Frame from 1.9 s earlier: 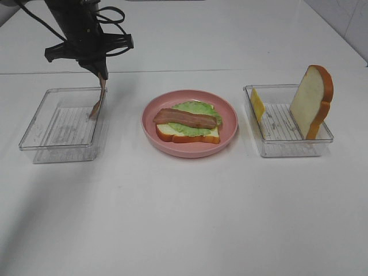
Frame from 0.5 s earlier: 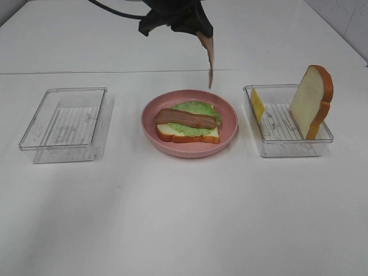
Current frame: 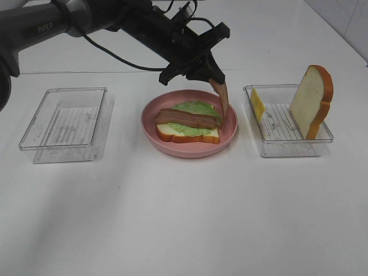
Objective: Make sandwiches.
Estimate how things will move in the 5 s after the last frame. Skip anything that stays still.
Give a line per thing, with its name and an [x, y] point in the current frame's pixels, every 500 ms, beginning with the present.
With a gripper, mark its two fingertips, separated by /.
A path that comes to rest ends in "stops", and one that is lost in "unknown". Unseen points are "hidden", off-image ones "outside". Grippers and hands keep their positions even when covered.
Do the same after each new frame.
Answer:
bacon strip: [223, 101] [208, 114] [193, 116] stops
left gripper: [219, 84]/[224, 81] [194, 99]/[198, 96] [175, 105]/[179, 102] [161, 103]/[193, 99] [160, 70]/[204, 62] [145, 33]/[194, 26] [83, 13]/[141, 18] [0, 45]/[52, 48] outside outside outside

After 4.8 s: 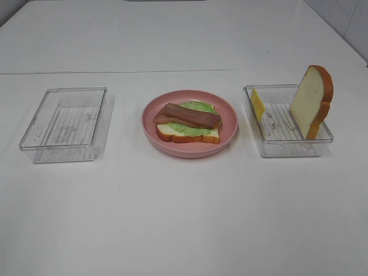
right gripper: outside outside outside outside outside outside outside outside [323, 89]/[367, 75] [271, 87]/[322, 72] [252, 94]/[298, 81]

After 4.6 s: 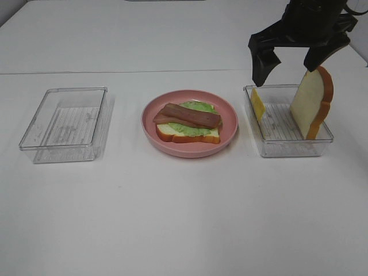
yellow cheese slice: [258, 106] [258, 106] [258, 106] [258, 106] [259, 108] [254, 85] [194, 72] [162, 113] [175, 112] [181, 117] [183, 118]
right gripper: [258, 86]/[310, 71] [251, 96]/[295, 84] [244, 105]/[281, 96] [236, 114]/[266, 109] [250, 110]/[262, 107] [251, 83]/[255, 80] [193, 70]/[197, 66] [160, 109]/[164, 105] [178, 103]/[182, 99] [179, 105]/[203, 86] [189, 91]/[226, 66]

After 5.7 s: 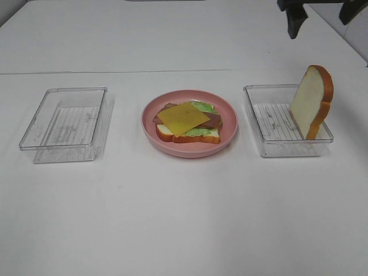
white bread slice: [312, 102] [312, 102] [307, 91] [300, 78] [260, 62] [208, 66] [175, 102] [183, 106] [191, 110] [195, 112] [195, 112]
right gripper: [293, 39]/[345, 24] [311, 45]/[362, 39] [309, 51]/[346, 46] [302, 57]/[322, 52] [262, 49]/[276, 43] [212, 52]/[226, 46] [179, 87]/[192, 81] [189, 85]/[209, 77] [198, 83]/[227, 74] [216, 67]/[252, 56] [263, 28]/[309, 12]

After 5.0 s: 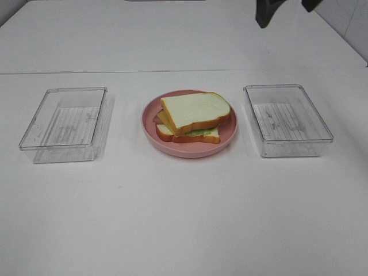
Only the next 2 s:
right gripper: [263, 28]/[309, 12] [344, 114]/[358, 100] outside outside outside

